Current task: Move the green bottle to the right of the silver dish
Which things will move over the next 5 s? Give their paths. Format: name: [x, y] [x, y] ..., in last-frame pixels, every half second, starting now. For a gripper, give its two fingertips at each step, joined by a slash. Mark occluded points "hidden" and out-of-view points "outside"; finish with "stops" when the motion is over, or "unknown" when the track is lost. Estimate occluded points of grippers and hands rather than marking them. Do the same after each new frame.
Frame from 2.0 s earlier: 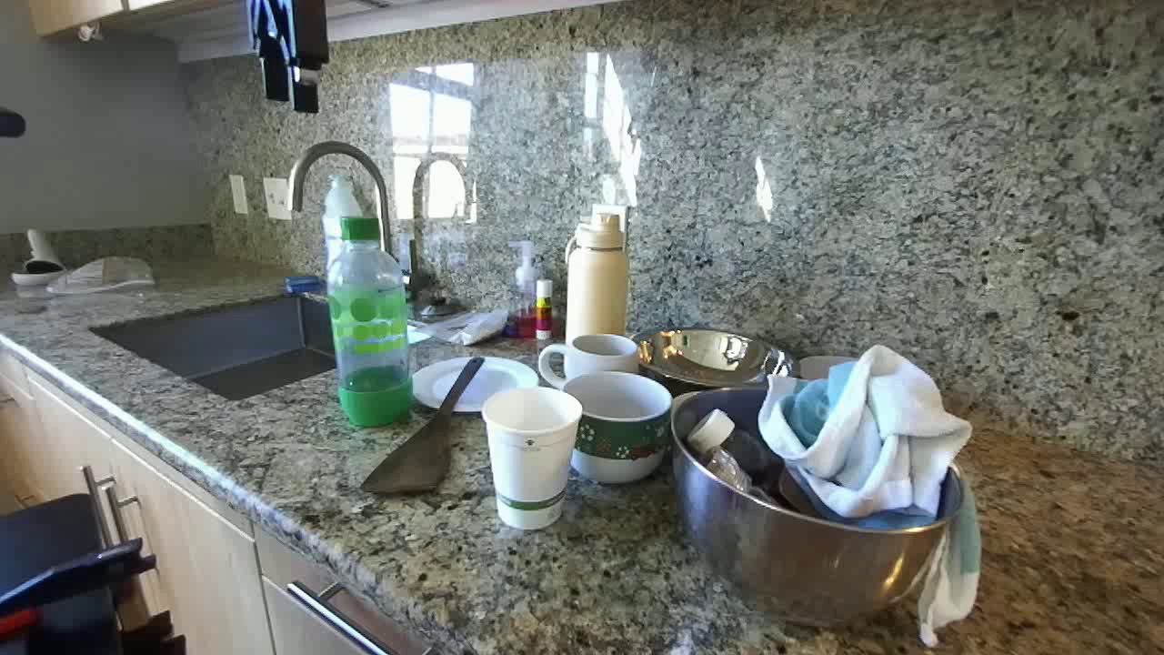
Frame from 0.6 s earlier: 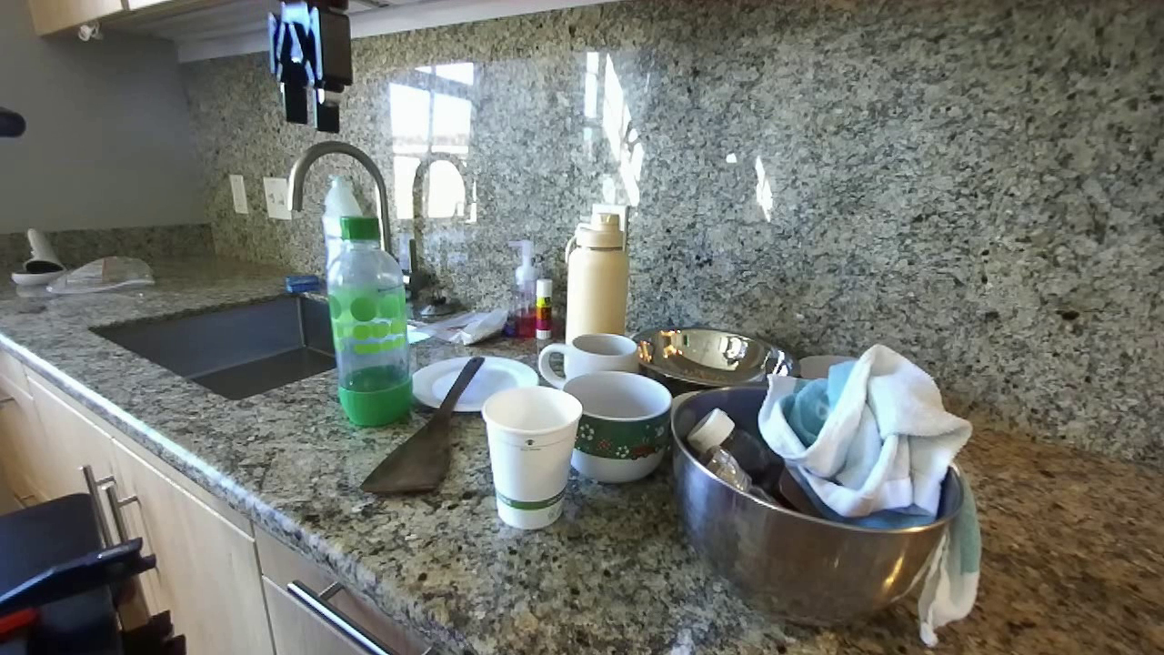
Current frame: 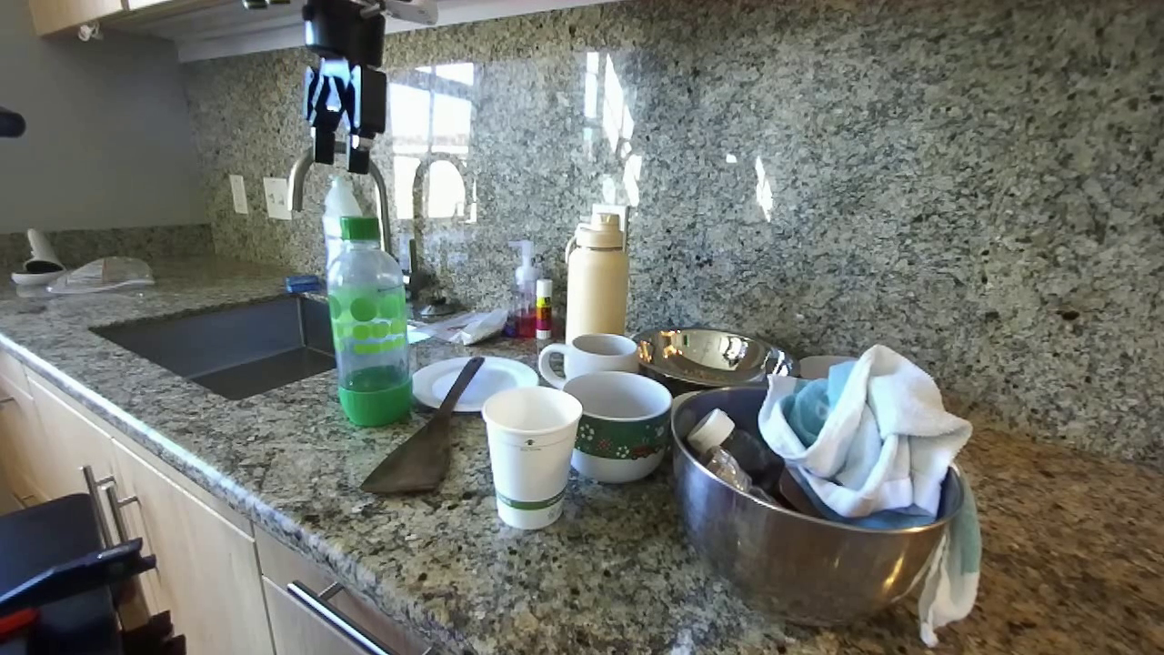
gripper: [358, 172]/[326, 162] [369, 200]/[337, 188] [378, 214]/[347, 201] [383, 220]/[353, 207] [378, 224]/[348, 211] [368, 226]/[338, 214] [361, 228]/[331, 216] [355, 235]/[325, 222] [343, 243]/[328, 236] [335, 241]/[334, 241] [340, 240]/[326, 234]

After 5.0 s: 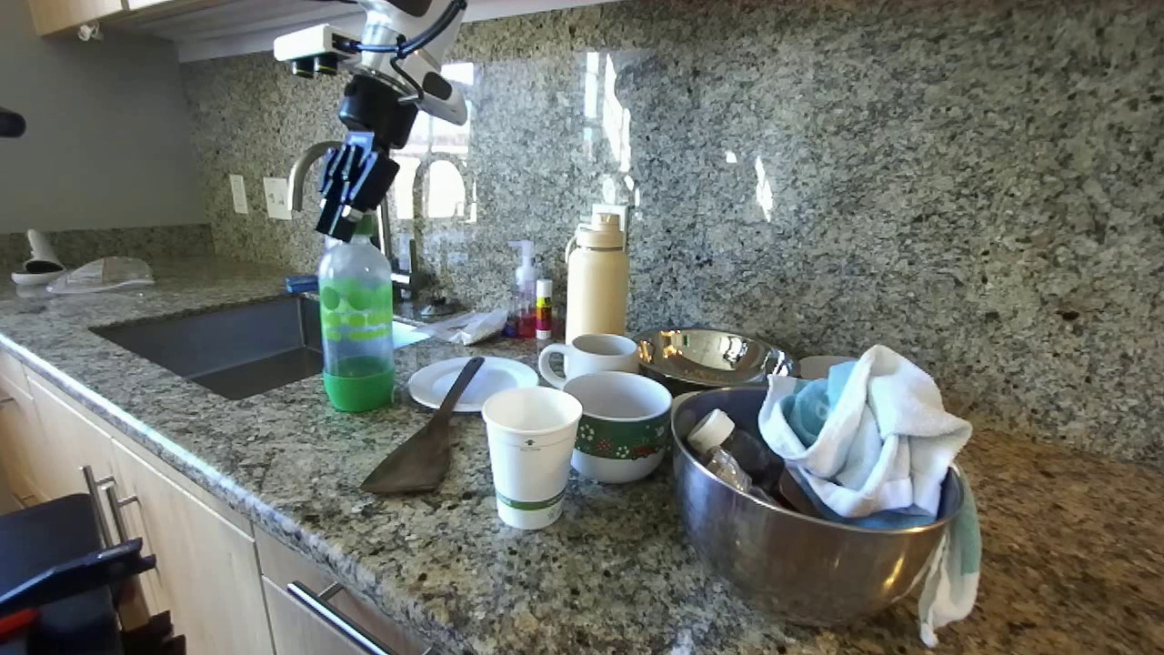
clear bottle with green dots and cap: [357, 318] [353, 315] [349, 313] [348, 313] [349, 313] [351, 312] [352, 311] [346, 310] [342, 299] [347, 267] [353, 236]
gripper: [340, 240]/[326, 234] [358, 220]/[325, 211] [360, 213]/[322, 205] [365, 213]/[327, 206] [360, 223]/[333, 217] [354, 225]/[335, 221] [361, 221]/[342, 216] [353, 216]/[335, 212] [343, 210]/[324, 206] [324, 170]/[310, 164] [334, 116]/[330, 113]

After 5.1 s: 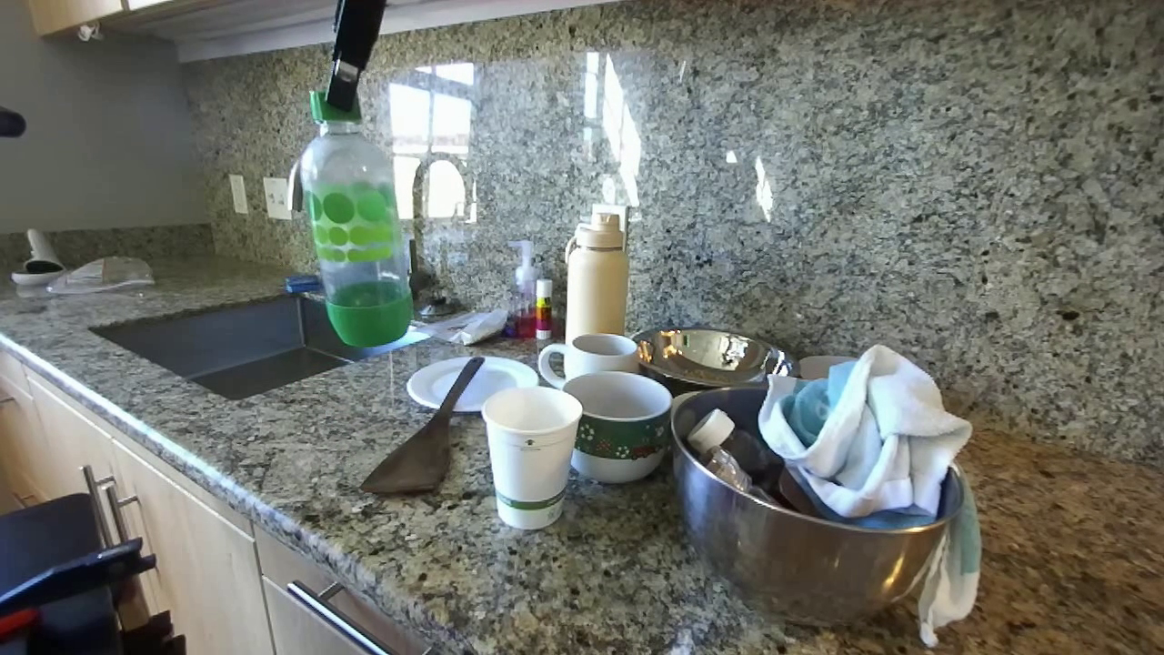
clear bottle with green dots and cap: [355, 227] [402, 222] [407, 226] [440, 216] [545, 192] [693, 148] [852, 100] [986, 104] [1073, 159] [1082, 247] [1069, 347]
gripper: [341, 109]/[339, 107] [386, 104]/[387, 103] [389, 109]/[389, 107] [416, 105]/[416, 103] [511, 68]/[512, 68] [676, 3]/[683, 4] outside outside outside [1101, 22]/[1151, 9] [1068, 135]/[1123, 125]

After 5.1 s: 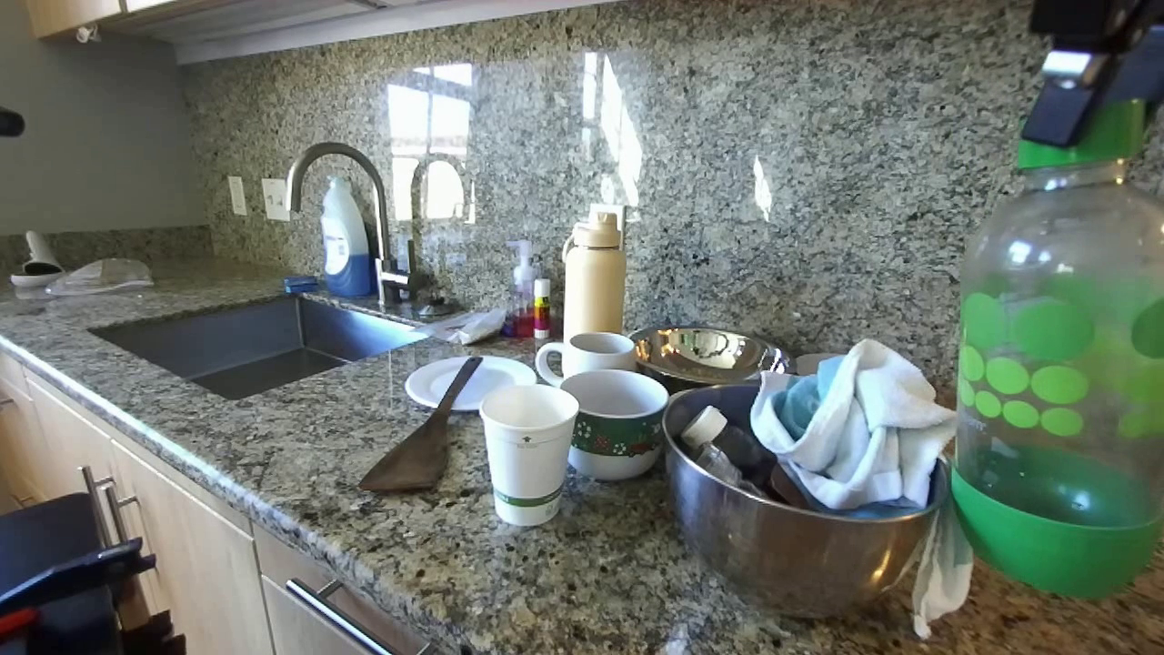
clear bottle with green dots and cap: [1068, 360] [1061, 402] [1042, 429] [1042, 431] [1065, 449] [1110, 507] [1111, 542] [1102, 549] [1095, 556] stops
gripper: [1064, 145]/[1119, 135] [1059, 182]/[1117, 173] [1012, 210]/[1066, 202] [1007, 212]/[1061, 203] [1032, 219]/[1087, 210] [1113, 267]/outside [1127, 310]/outside [1134, 322]/outside [1127, 330]/outside [1132, 303]/outside outside

